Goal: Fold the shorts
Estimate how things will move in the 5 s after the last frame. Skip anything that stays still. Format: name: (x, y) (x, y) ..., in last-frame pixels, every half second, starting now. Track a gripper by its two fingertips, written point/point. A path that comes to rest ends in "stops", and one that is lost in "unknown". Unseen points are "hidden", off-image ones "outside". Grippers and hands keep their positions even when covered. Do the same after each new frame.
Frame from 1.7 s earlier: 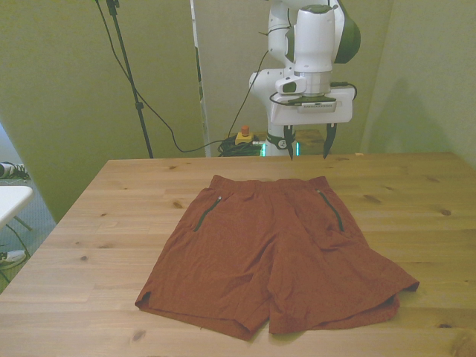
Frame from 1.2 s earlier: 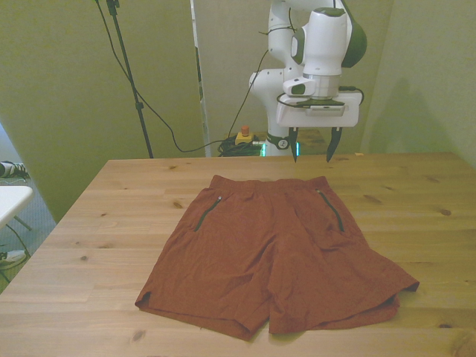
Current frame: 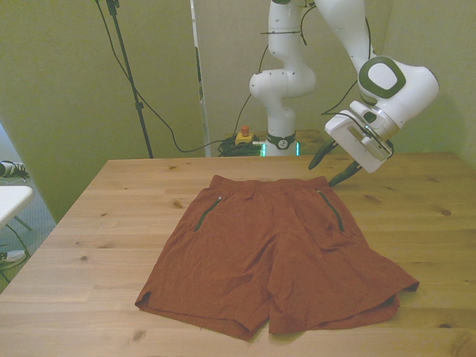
rust-orange shorts: (272, 260) (272, 260) (272, 260) (272, 260) (272, 260) (275, 259) (277, 256) (271, 254) (264, 251) (257, 251) (254, 251)
gripper: (312, 167)/(330, 182) (304, 171)/(321, 187) (306, 174)/(320, 188) (308, 180)/(316, 188) (310, 185)/(312, 187) (316, 179)/(316, 179) (300, 168)/(300, 168) (278, 162)/(278, 162) (271, 166)/(271, 166) (254, 170)/(254, 170) (237, 179)/(240, 178)

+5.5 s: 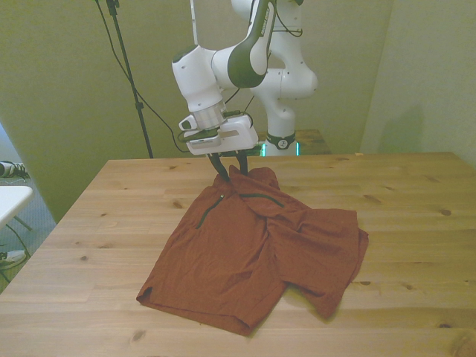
gripper: (230, 178)/(243, 178) (226, 151)/(254, 155) (293, 167)/(318, 177) (311, 175)/(327, 192) (323, 192)/(338, 208) (326, 207)/(342, 222) (328, 213)/(342, 226) (330, 219)/(336, 224) (332, 222)/(332, 222) (325, 216)/(325, 216) (297, 185)/(297, 185)

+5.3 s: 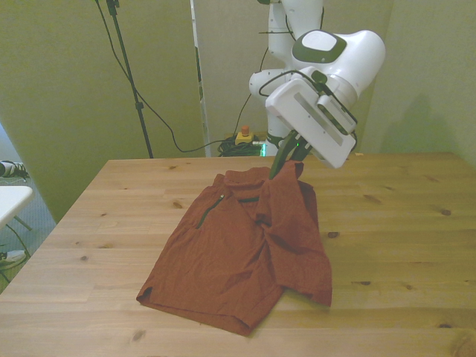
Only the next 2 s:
rust-orange shorts: (240, 251) (225, 253) (216, 252) (213, 253) (212, 254)
gripper: (270, 176)/(270, 176) (233, 172)/(233, 172) (185, 177)/(185, 177) (148, 178)/(155, 182) (218, 162)/(240, 168)

